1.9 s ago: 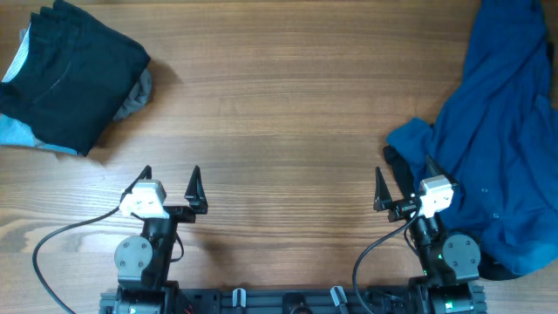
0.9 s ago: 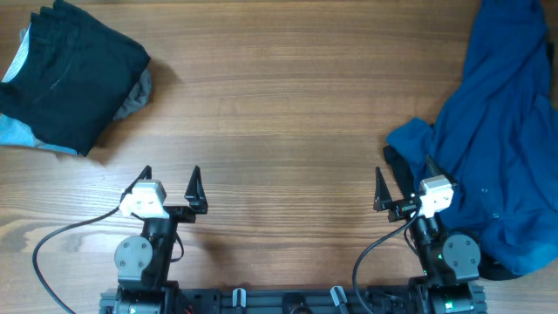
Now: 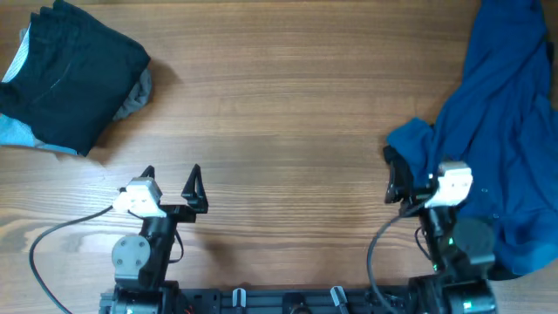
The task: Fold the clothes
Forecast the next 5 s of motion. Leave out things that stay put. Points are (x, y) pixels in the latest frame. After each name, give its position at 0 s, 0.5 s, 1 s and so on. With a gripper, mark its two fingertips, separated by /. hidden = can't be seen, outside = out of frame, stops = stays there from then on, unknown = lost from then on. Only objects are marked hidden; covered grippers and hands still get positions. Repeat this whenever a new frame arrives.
blue polo shirt: (499, 153) (499, 153) (499, 153) (507, 143) (460, 118) (403, 107) (379, 112) (379, 112) (355, 112) (257, 114) (250, 115)
robot's left gripper: (153, 167)/(196, 166) (150, 149)/(194, 143) (159, 148)/(202, 142) (159, 148)/(202, 142) (159, 149)/(202, 142) (161, 150)/(203, 143) (180, 162)/(215, 147) (240, 165)/(264, 142) (245, 150)/(245, 150) (133, 142)/(153, 108) (166, 177)/(185, 157)
robot's right gripper: (394, 160)/(443, 156) (392, 145)/(438, 144) (390, 144)/(430, 147) (413, 145)/(414, 145) (371, 51)/(371, 51) (243, 70)/(248, 65) (349, 109)/(394, 113) (369, 125)/(414, 129) stops

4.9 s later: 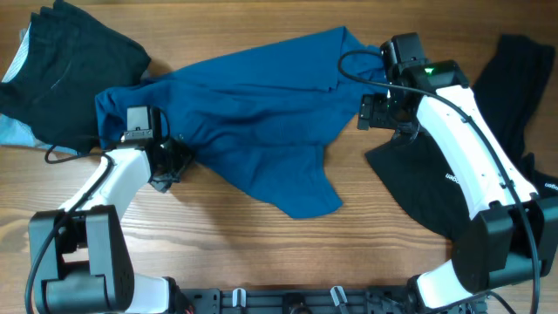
blue polo shirt: (250, 115) (250, 115) (244, 119) (234, 121) (231, 121) (230, 125) stops
black garment with white logo: (487, 170) (487, 170) (487, 170) (487, 170) (487, 170) (487, 170) (487, 170) (493, 172) (504, 175) (511, 176) (511, 176)
robot's left gripper: (172, 178)/(191, 159) (158, 158)/(170, 146) (130, 177)/(130, 177) (105, 174)/(134, 136) (205, 229)/(236, 200) (218, 208)/(218, 208) (141, 194)/(141, 194) (146, 195)/(146, 195) stops
robot's right gripper: (367, 121)/(412, 126) (367, 121)/(412, 126) (367, 121)/(412, 125) (366, 118)/(411, 122) (366, 118)/(411, 122) (367, 120)/(412, 125) (397, 144)/(398, 144) (410, 156)/(411, 157) (498, 163)/(506, 176) (363, 120)/(385, 123) (335, 147)/(345, 147)

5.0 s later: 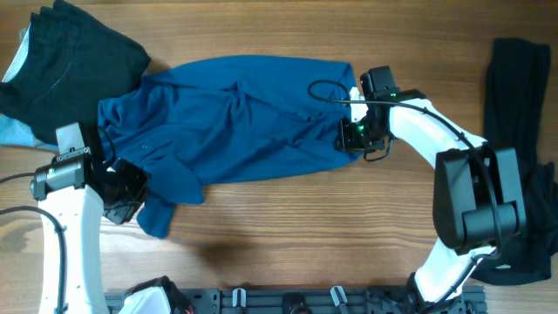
blue polo shirt: (229, 129) (231, 136) (231, 136) (230, 130) (262, 98) (301, 92) (301, 66) (303, 78) (305, 93) (302, 114) (298, 98)
robot's left gripper: (146, 195)/(146, 195) (146, 196)/(146, 195) (146, 196)/(147, 195) (145, 193)/(145, 193) (91, 80)/(92, 80) (57, 11)/(57, 11) outside outside (193, 160)/(193, 160) (190, 205)/(190, 205) (175, 126)/(176, 126)
robot's right gripper: (335, 147)/(345, 147) (364, 164)/(373, 165) (352, 166)/(373, 169) (362, 162)/(362, 162) (472, 21)/(473, 22) outside outside outside (457, 160)/(458, 160) (454, 192)/(455, 192) (453, 127)/(453, 127)

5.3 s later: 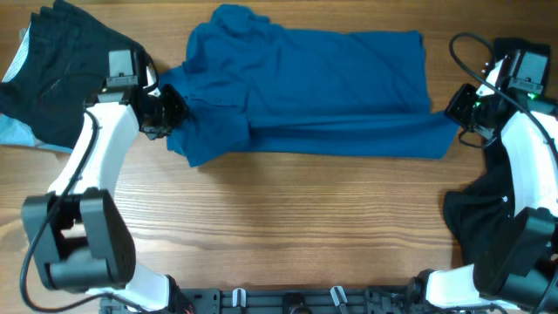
blue polo shirt: (298, 90) (298, 90) (298, 90) (298, 90) (298, 90) (298, 90) (298, 90) (298, 90) (298, 90) (295, 93) (285, 114)
robot's left gripper: (183, 115)/(185, 114) (176, 125)/(202, 102) (183, 152)/(210, 133) (200, 160)/(221, 150) (208, 69)/(216, 64) (148, 148)/(175, 127) (164, 155)/(176, 138) (167, 151)/(171, 144) (163, 155)/(171, 142) (176, 140)/(177, 139) (131, 176)/(131, 175)
robot's right gripper: (453, 110)/(454, 110) (428, 96)/(451, 111) (424, 138)/(440, 147) (427, 150)/(428, 150) (427, 150)/(428, 150) (426, 149)/(428, 151) (426, 149)/(429, 151) (426, 149)/(429, 151) (426, 149)/(429, 151) (426, 149)/(429, 151) (429, 158)/(430, 158)

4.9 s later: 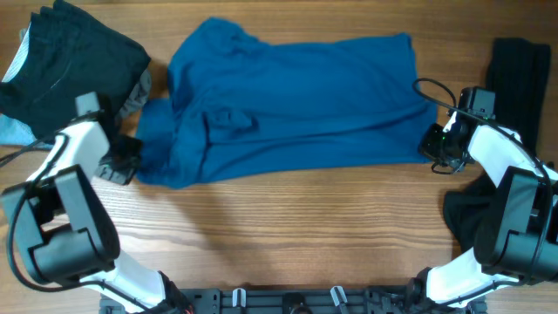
blue polo shirt: (284, 106) (290, 147) stops
robot's left gripper: (137, 170)/(137, 170) (132, 207)/(133, 206) (142, 147)/(161, 132) (213, 139)/(237, 133) (235, 152)/(255, 152) (236, 150)/(236, 150) (200, 150)/(219, 139) (180, 188)/(186, 185) (163, 191)/(173, 184) (159, 205)/(175, 193) (156, 53)/(193, 38)
robot's right gripper: (429, 153)/(430, 154) (439, 204)/(440, 205) (432, 160)/(453, 176) (429, 154)/(450, 170) (429, 154)/(449, 169) (429, 154)/(450, 169) (429, 153)/(450, 169) (426, 150)/(452, 167) (417, 151)/(426, 156) (409, 174)/(419, 181) (423, 126)/(442, 139)

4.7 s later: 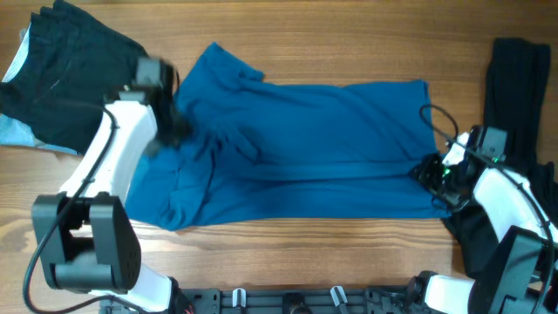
blue polo shirt: (290, 150) (290, 150) (290, 150) (290, 151) (290, 152) (290, 154) (290, 159) (286, 176) (287, 180) stops
robot's left gripper: (156, 144)/(180, 130) (173, 57)/(207, 46) (190, 80)/(206, 75) (210, 77)/(210, 77) (210, 111)/(210, 111) (210, 110)/(210, 110) (191, 100)/(191, 100) (176, 127)/(176, 127) (169, 153)/(170, 153) (176, 210)/(177, 209) (172, 188)/(187, 177)
robot's right gripper: (411, 171)/(426, 182) (418, 131)/(436, 143) (417, 130)/(436, 143) (429, 92)/(449, 102) (402, 89)/(423, 96) (418, 89)/(419, 90) (458, 100)/(458, 100) (464, 148)/(464, 149) (463, 162)/(464, 162) (464, 172)/(469, 175) (441, 156)/(464, 166)

